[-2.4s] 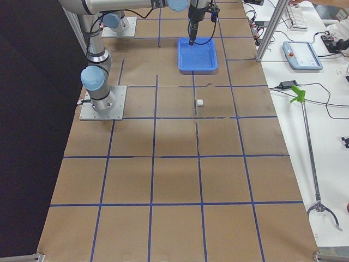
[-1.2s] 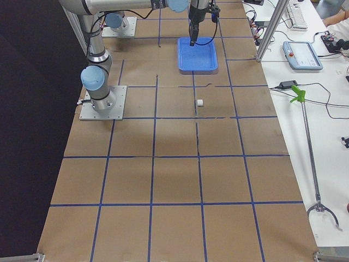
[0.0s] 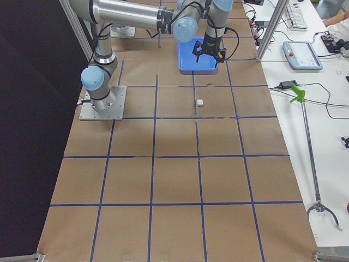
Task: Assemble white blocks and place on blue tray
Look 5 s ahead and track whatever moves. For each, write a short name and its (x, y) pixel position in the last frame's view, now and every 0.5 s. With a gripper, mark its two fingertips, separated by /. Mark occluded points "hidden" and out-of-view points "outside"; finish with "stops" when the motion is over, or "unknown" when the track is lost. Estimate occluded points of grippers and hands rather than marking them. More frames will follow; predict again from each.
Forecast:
white block: hidden hidden (216, 19) (216, 19) (216, 19) (216, 19) (213, 23) (209, 31) (205, 39) hidden hidden
robot's left gripper: (203, 3)/(203, 9) (210, 9)/(210, 15) (213, 12)/(214, 18) (215, 14)/(216, 20) (215, 17)/(216, 22) (216, 19)/(216, 21) (215, 20)/(215, 23) (209, 29)/(208, 32) (206, 39)/(203, 41) (204, 44)/(199, 45) (199, 51)/(194, 51)
robot's right gripper: (198, 63)/(215, 68) (205, 77)/(222, 77) (205, 88)/(221, 87) (202, 98)/(217, 98) (196, 101)/(210, 101) (193, 102)/(207, 102) (193, 102)/(206, 102) (197, 102)/(202, 102) (200, 103)/(205, 102) (203, 93)/(209, 93) (200, 84)/(206, 84)

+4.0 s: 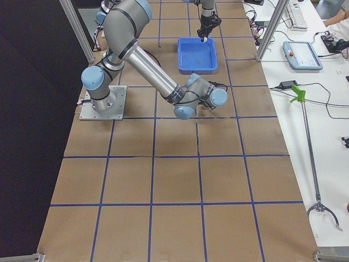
robot's left gripper: (206, 39)/(202, 41) (204, 45)/(199, 46) (198, 51)/(194, 52) (196, 54)/(191, 54) (195, 55)/(191, 55) (199, 53)/(188, 54) (200, 45)/(187, 46) (193, 25)/(181, 25) (184, 7)/(171, 7) outside/(171, 0) outside
robot's right gripper: (200, 102)/(206, 102) (203, 92)/(209, 92) (200, 84)/(206, 83) (202, 81)/(208, 81) (203, 80)/(208, 80) (203, 78)/(209, 78) (202, 77)/(208, 77) (200, 71)/(206, 71) (201, 59)/(206, 59) (201, 52)/(206, 52) (196, 57)/(201, 57)

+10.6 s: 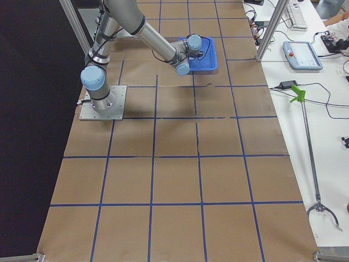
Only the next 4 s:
robot's right gripper: (188, 57)/(194, 57) (188, 57)/(195, 57) (189, 56)/(196, 56) (189, 56)/(197, 56) (188, 53)/(200, 56) (192, 48)/(204, 53) (201, 44)/(211, 52) (199, 38)/(202, 50) (193, 34)/(193, 45)

